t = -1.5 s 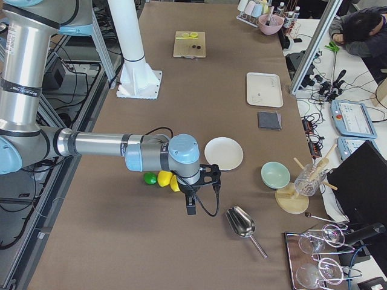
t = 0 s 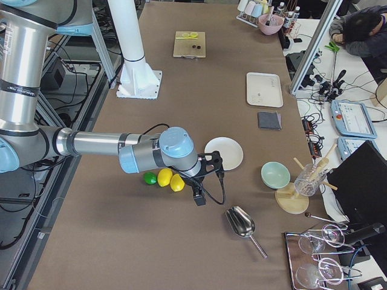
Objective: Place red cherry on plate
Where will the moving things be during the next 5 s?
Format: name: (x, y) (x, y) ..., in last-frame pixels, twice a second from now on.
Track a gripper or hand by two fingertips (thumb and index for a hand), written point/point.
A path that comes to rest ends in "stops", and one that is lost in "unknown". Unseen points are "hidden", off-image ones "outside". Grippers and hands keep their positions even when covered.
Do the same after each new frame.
round white plate: (224, 153) (224, 153) (224, 153) (224, 153) (225, 149) (229, 139) (232, 130) (226, 104) (221, 86) (217, 83) (213, 81)
robot's right gripper: (200, 180)/(204, 202) (204, 177)/(209, 199) (213, 167)/(216, 185) (223, 163)/(224, 179) (222, 165)/(221, 179) (222, 164)/(221, 170) (226, 147)/(226, 148) (225, 114)/(225, 114) (211, 95)/(210, 95) (203, 90)/(203, 90) (206, 86)/(205, 88)

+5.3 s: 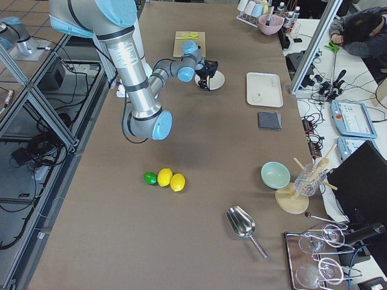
pair of dark red cherries: (197, 47) (197, 47) (197, 47) (197, 47) (197, 47) (198, 47) (201, 49) (205, 51) (212, 63) (212, 75) (212, 83)
robot's left gripper: outside (223, 1)/(220, 5) (213, 22)/(210, 27) (202, 36)/(200, 41) (197, 41)/(195, 45) (195, 43)/(195, 44) (197, 42)/(197, 42) (204, 47)/(204, 47) (212, 60)/(212, 60) (211, 72)/(211, 72) (211, 69)/(211, 72)
robot's right gripper: (211, 80)/(207, 89) (225, 85)/(221, 97) (232, 111)/(233, 125) (233, 137)/(236, 153) (231, 145)/(235, 161) (231, 145)/(235, 162) (229, 149)/(233, 166) (220, 161)/(222, 179) (215, 166)/(216, 185) stops

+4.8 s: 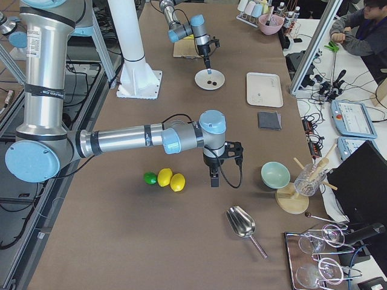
seated person's hand: (343, 35)/(344, 40) (352, 32)/(354, 35) (361, 28)/(363, 31) (365, 27)/(368, 29) stops
robot's left gripper: (211, 72)/(211, 73) (212, 55)/(212, 59) (225, 14)/(225, 19) outside outside outside outside stops
robot's right gripper: (214, 167)/(215, 185) (213, 169)/(214, 188) (210, 170)/(210, 189) (202, 180)/(203, 200) (198, 189)/(200, 211) stops

